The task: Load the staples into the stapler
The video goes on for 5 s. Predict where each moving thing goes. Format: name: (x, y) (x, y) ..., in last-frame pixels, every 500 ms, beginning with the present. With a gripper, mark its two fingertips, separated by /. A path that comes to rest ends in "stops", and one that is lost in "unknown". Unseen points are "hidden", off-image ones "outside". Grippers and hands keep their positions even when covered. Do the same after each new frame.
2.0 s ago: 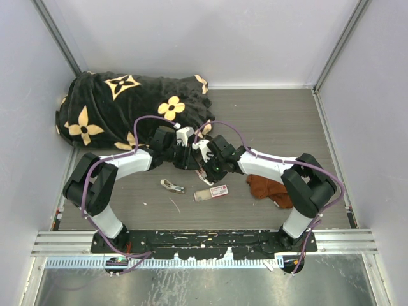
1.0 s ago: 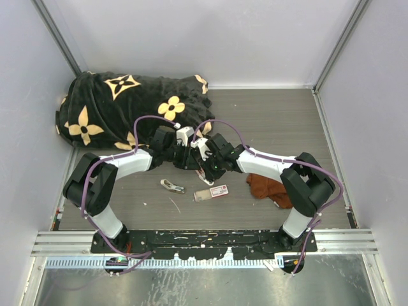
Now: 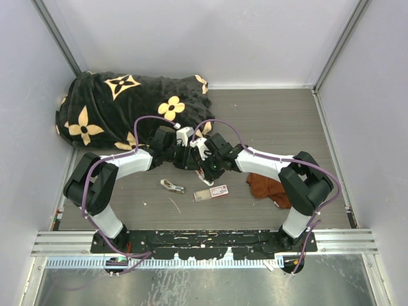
robot's right gripper: (206, 179)/(208, 177) (206, 179)/(208, 177) (206, 179)/(208, 177) (204, 181)/(210, 175) (208, 173)/(214, 169) (210, 176)/(215, 175) (210, 179)/(215, 178) stops

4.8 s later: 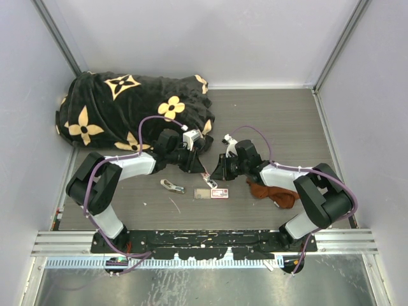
robot's left gripper: (203, 169)/(205, 171) (200, 167)/(205, 169) (190, 160)/(204, 164) (170, 147)/(186, 147) (169, 147)/(184, 148) (166, 148)/(182, 150) (164, 147)/(180, 150) (164, 148)/(181, 150) (164, 148)/(180, 150) (170, 157)/(185, 157) (190, 159)/(200, 161)
robot's right gripper: (211, 177)/(212, 177) (210, 178)/(211, 178) (212, 196)/(213, 196) (213, 206)/(214, 206) (212, 206)/(213, 206) (214, 204)/(221, 202) (211, 208)/(219, 202) (211, 208)/(217, 203) (212, 207)/(215, 204) (213, 198)/(215, 195) (214, 178)/(216, 176)

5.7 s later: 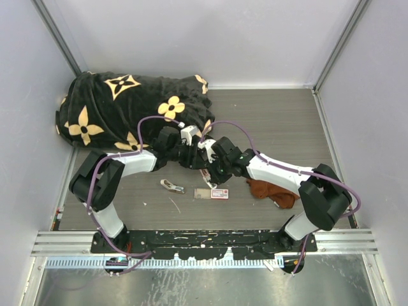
robot's left gripper: (201, 164)/(207, 166) (204, 166)/(206, 166) (202, 165)/(210, 167) (194, 159)/(204, 159) (187, 155)/(198, 154) stops

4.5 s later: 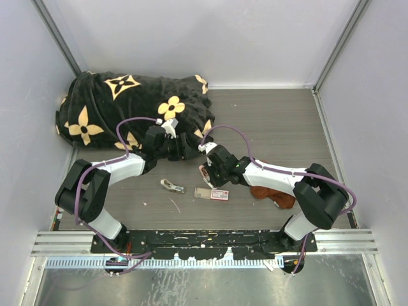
robot's left gripper: (186, 154)/(198, 153) (186, 154)/(198, 153) (186, 154)/(198, 153) (186, 154)/(198, 153) (186, 154)/(198, 153) (186, 154)/(198, 153) (186, 154)/(198, 153) (185, 155)/(197, 154) (193, 169)/(206, 171) (198, 176)/(208, 179) (201, 175)/(207, 177)
robot's right gripper: (212, 182)/(214, 181) (211, 183)/(214, 181) (211, 183)/(214, 182) (211, 183)/(214, 182) (211, 183)/(214, 182) (210, 184)/(215, 181) (210, 184)/(215, 181) (207, 175)/(217, 169) (217, 177)/(228, 172) (218, 177)/(228, 172) (215, 189)/(222, 183)

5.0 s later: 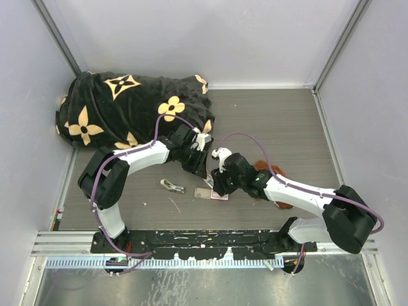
robot's left gripper: (202, 175)/(206, 177) (203, 175)/(205, 176) (204, 175)/(206, 175) (204, 175)/(206, 176) (204, 174)/(206, 175) (197, 172)/(208, 176) (178, 143)/(194, 147) (170, 144)/(188, 148) (169, 144)/(187, 148) stops
robot's right gripper: (214, 189)/(221, 184) (211, 184)/(216, 181) (212, 184)/(216, 180) (212, 182)/(214, 179) (213, 177)/(214, 175) (217, 178)/(218, 178) (216, 202)/(217, 201) (214, 208)/(215, 207) (207, 208)/(212, 204) (203, 208)/(211, 201) (211, 211)/(219, 209)

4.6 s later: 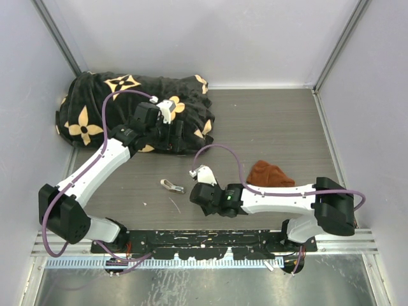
robot's left gripper: (167, 142)/(186, 145) (167, 142)/(186, 145) (168, 142)/(187, 146) (169, 142)/(187, 146) (169, 143)/(187, 146) (169, 143)/(188, 146) (172, 153)/(189, 154) (190, 178)/(201, 180) (198, 182)/(205, 184) stops
robot's right gripper: (205, 206)/(214, 200) (211, 212)/(220, 210) (212, 212)/(219, 211) (211, 212)/(218, 211) (212, 212)/(218, 210) (215, 211)/(218, 210) (214, 194)/(217, 193) (210, 191)/(212, 189) (207, 190)/(209, 188) stops

